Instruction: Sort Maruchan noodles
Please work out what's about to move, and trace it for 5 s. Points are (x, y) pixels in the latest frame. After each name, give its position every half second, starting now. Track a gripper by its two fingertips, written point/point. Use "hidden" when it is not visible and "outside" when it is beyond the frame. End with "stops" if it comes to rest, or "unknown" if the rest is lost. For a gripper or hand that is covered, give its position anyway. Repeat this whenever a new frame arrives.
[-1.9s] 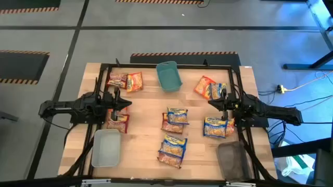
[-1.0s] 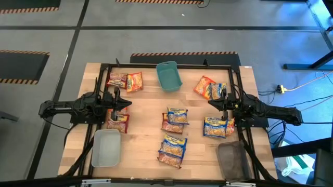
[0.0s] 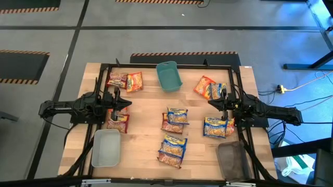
blue Maruchan noodle packet: (177, 116) (177, 116) (177, 116) (177, 116) (177, 116) (177, 116) (178, 115) (178, 113) (178, 107) (176, 100) (173, 95)
robot's left gripper: (132, 103)/(132, 104) (130, 96)/(130, 97) (127, 88)/(127, 89) (133, 89)/(134, 89) (138, 91)/(138, 92) (141, 95)/(141, 95) (143, 96)/(143, 97) (143, 96)/(143, 97) (143, 96)/(143, 96) (143, 93)/(144, 97) (153, 91)/(154, 95)
robot's right gripper: (208, 102)/(208, 102) (208, 102)/(208, 102) (211, 92)/(211, 92) (202, 91)/(202, 91) (185, 104)/(186, 97) (181, 122)/(181, 112) (178, 126)/(177, 117) (179, 118)/(179, 117) (179, 114)/(179, 114) (179, 104)/(179, 104) (174, 101)/(174, 100)

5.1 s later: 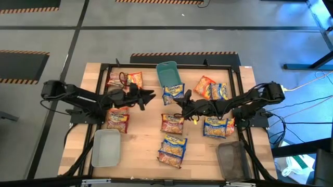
blue Maruchan noodle packet: (173, 95) (173, 95) (175, 92) (176, 91) (175, 92) (172, 92) (171, 93) (170, 93) (170, 93) (167, 93) (164, 103)
robot's left gripper: (155, 91)/(156, 95) (165, 94)/(167, 97) (167, 93)/(169, 96) (167, 94)/(169, 97) (165, 91)/(167, 95) (165, 92)/(167, 95) (166, 93)/(167, 96) (167, 94)/(167, 96) (166, 93)/(166, 93) (161, 94)/(161, 94) (160, 103)/(160, 103)
robot's right gripper: (174, 101)/(174, 100) (174, 101)/(174, 101) (177, 98)/(177, 98) (176, 99)/(176, 98) (176, 97)/(176, 97) (173, 99)/(173, 99) (171, 101)/(171, 101) (170, 103)/(170, 102) (169, 107)/(171, 98) (169, 116)/(171, 106) (167, 100)/(169, 90)

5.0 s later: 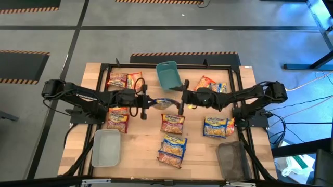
blue Maruchan noodle packet: (164, 103) (166, 108) (166, 107) (166, 106) (164, 100) (167, 79) (168, 72) (167, 69) (169, 67) stops
robot's left gripper: (160, 103)/(160, 103) (160, 106)/(160, 106) (160, 106)/(160, 106) (160, 105)/(160, 106) (150, 96)/(151, 101) stops
robot's right gripper: (167, 100)/(169, 90) (167, 108)/(168, 98) (165, 112)/(165, 103) (165, 107)/(165, 104) (166, 102)/(166, 99) (171, 80)/(171, 77) (172, 68)/(172, 65) (169, 68)/(168, 65) (172, 68)/(172, 66) (175, 69)/(175, 67) (173, 71)/(174, 69)

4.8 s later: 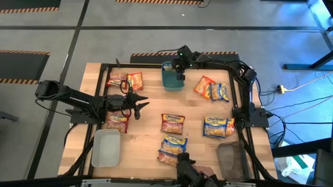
robot's left gripper: (149, 98)/(150, 102) (149, 98)/(150, 102) (149, 97)/(150, 101) (149, 97)/(150, 101) (149, 97)/(150, 101) (149, 97)/(150, 101) (149, 97)/(150, 101) (150, 100)/(151, 104) (157, 107)/(158, 111) (164, 114)/(165, 118) (164, 123)/(164, 127)
robot's right gripper: (174, 69)/(174, 67) (174, 71)/(175, 69) (175, 71)/(175, 68) (175, 71)/(176, 67) (175, 66)/(176, 60) (174, 68)/(175, 61) (179, 92)/(179, 84) (181, 118)/(181, 110) (181, 122)/(180, 115) (181, 125)/(180, 118) (181, 128)/(181, 122)

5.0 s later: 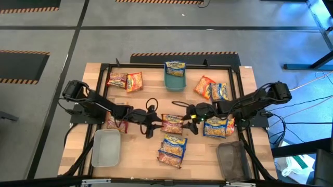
blue Maruchan noodle packet: (173, 146) (173, 146) (173, 146) (173, 145) (173, 145) (173, 145) (173, 144) (173, 144) (173, 145) (173, 144) (169, 139)
dark red Maruchan noodle packet: (171, 157) (171, 157) (171, 157) (171, 157) (171, 157) (171, 157) (171, 157) (171, 157) (171, 157) (169, 156) (164, 151)
robot's left gripper: (164, 123)/(164, 127) (163, 128)/(162, 132) (162, 129)/(162, 134) (162, 129)/(162, 134) (162, 128)/(162, 133) (163, 126)/(162, 130) (162, 126)/(162, 130) (163, 129)/(162, 134) (165, 146)/(165, 151) (165, 148)/(164, 153) (154, 137)/(154, 142)
robot's right gripper: (181, 128)/(181, 122) (181, 137)/(181, 130) (175, 144)/(176, 137) (176, 143)/(176, 139) (176, 141)/(176, 141) (179, 134)/(179, 134) (184, 136)/(184, 131) (184, 141)/(183, 132) (182, 147)/(181, 137) (178, 145)/(179, 136) (178, 145)/(178, 136)

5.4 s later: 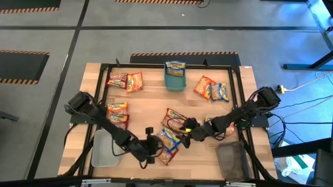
blue Maruchan noodle packet: (169, 139) (169, 140) (168, 140) (169, 140) (168, 136) (169, 123) (171, 109) (171, 109) (170, 111) (171, 113) (171, 114)
robot's left gripper: (163, 142)/(163, 147) (164, 143)/(164, 148) (164, 143)/(164, 148) (162, 144)/(162, 149) (153, 135)/(153, 140) (149, 122)/(150, 126) (151, 110)/(152, 114) (154, 102)/(156, 107) (162, 97)/(162, 104) (168, 105)/(167, 112) (169, 109)/(168, 112)
robot's right gripper: (176, 138)/(179, 130) (173, 140)/(177, 134) (172, 140)/(174, 137) (173, 139)/(173, 139) (172, 137)/(172, 137) (169, 119)/(169, 119) (170, 105)/(170, 105) (170, 108)/(170, 108) (170, 110)/(170, 110) stops

